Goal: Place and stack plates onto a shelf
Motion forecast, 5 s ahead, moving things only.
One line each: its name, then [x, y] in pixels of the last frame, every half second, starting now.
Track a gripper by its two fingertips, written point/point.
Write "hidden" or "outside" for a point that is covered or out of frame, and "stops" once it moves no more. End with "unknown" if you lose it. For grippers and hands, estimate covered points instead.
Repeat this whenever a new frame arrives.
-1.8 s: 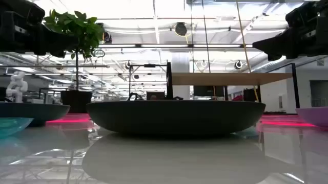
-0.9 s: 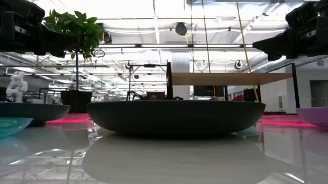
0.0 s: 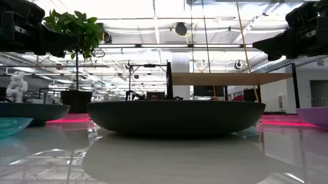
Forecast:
robot's left gripper: [78, 40]/[78, 40] [78, 40]/[78, 40] [78, 40]/[78, 40] [78, 40]/[78, 40] [78, 40]/[78, 40] [78, 40]/[78, 40] [78, 40]/[78, 40] [78, 40]/[78, 40] [78, 43]/[78, 42] [78, 44]/[78, 44] [78, 28]/[78, 28]
robot's right gripper: [256, 49]/[256, 49] [256, 48]/[256, 48] [256, 49]/[256, 49] [255, 48]/[255, 48] [254, 35]/[254, 35] [246, 11]/[246, 11] outside outside [232, 10]/[232, 10] [230, 18]/[230, 18] [233, 24]/[233, 24]

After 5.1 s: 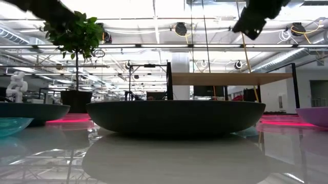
robot's left gripper: [81, 18]/[81, 18] outside [87, 9]/[86, 9] [105, 23]/[105, 23] [106, 28]/[105, 27] [108, 25]/[108, 25] [108, 25]/[108, 25] [112, 20]/[112, 20] [117, 14]/[117, 14] [117, 14]/[117, 14] [113, 19]/[113, 19]
robot's right gripper: [234, 29]/[234, 29] [245, 48]/[245, 48] [255, 45]/[255, 45] [308, 44]/[308, 44] outside outside outside outside outside outside outside

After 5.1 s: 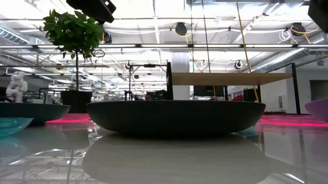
purple plate: [321, 110] [313, 83] [312, 68] [306, 40] [291, 29] [270, 31] [249, 23] [232, 26] [221, 32] [219, 36] [219, 40]
robot's left gripper: [112, 21]/[112, 21] [112, 21]/[112, 21] [112, 21]/[112, 21] [113, 20]/[113, 20] [113, 20]/[113, 20] [113, 20]/[113, 20] [113, 20]/[113, 20] [113, 20]/[113, 20] [114, 21]/[114, 21] [118, 22]/[118, 22] [121, 25]/[121, 25]
robot's right gripper: outside outside outside outside outside [286, 9]/[286, 9] [260, 5]/[260, 5] [238, 11]/[238, 11] [229, 24]/[229, 24] [223, 29]/[223, 29] [221, 35]/[221, 35]

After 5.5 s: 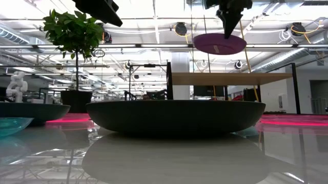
purple plate: [219, 44] [230, 55] [241, 68] [244, 70] stops
robot's left gripper: [121, 25]/[121, 25] [121, 25]/[121, 25] [121, 25]/[121, 25] [121, 25]/[121, 25] [121, 25]/[121, 25] [121, 25]/[121, 25] [121, 25]/[121, 25] [121, 25]/[121, 25] [121, 25]/[121, 25] [107, 51]/[107, 51] [103, 60]/[103, 60]
robot's right gripper: [228, 39]/[228, 39] [237, 51]/[237, 51] [250, 64]/[250, 64] [251, 66]/[251, 66] [251, 66]/[251, 66] [252, 66]/[251, 65] [251, 53]/[250, 52] [256, 33]/[255, 34] [294, 33]/[290, 35] [324, 73]/[316, 72] [313, 97]/[300, 91]

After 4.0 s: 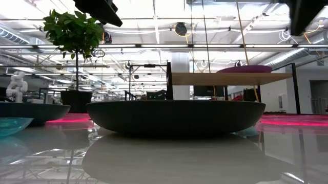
translucent pink plate: [292, 120] [292, 120] [292, 120] [292, 120] [291, 120] [291, 119] [290, 117] [285, 110] [262, 77] [228, 37] [208, 24]
robot's left gripper: [121, 25]/[121, 25] [107, 51]/[107, 51] [103, 60]/[103, 60] [103, 60]/[103, 60] [109, 54]/[109, 54] [109, 54]/[109, 54] [110, 53]/[110, 53] [110, 53]/[110, 53] [111, 53]/[111, 53] [133, 34]/[133, 34] [136, 40]/[136, 40]
robot's right gripper: [294, 33]/[290, 35] [324, 73]/[316, 72] [313, 97]/[300, 91] [315, 119]/[303, 111] [313, 123]/[306, 117] [313, 125]/[309, 122] [311, 124]/[311, 124] [300, 107]/[300, 107] [268, 56]/[268, 56] [233, 17]/[233, 17] [211, 12]/[211, 11]

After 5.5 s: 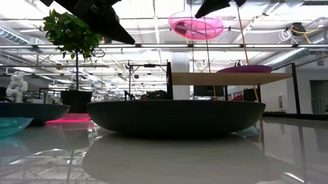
translucent pink plate: [196, 26] [194, 36] [193, 46] [192, 56] [192, 63] [193, 69] [194, 73] stops
robot's left gripper: [134, 43]/[134, 43] [130, 48]/[130, 48] [130, 48]/[130, 48] [130, 48]/[130, 48] [128, 50]/[128, 50] [128, 50]/[128, 50] [130, 50]/[130, 50] [130, 56]/[130, 55] [139, 37]/[140, 38] [125, 77]/[123, 79] [123, 103]/[116, 108]
robot's right gripper: [198, 17]/[198, 17] [195, 30]/[195, 30] [195, 41]/[195, 41] [194, 53]/[194, 53] [192, 59]/[192, 59] [193, 66]/[193, 66] [194, 69]/[194, 68] [192, 56]/[193, 53] [196, 27]/[196, 26] stops

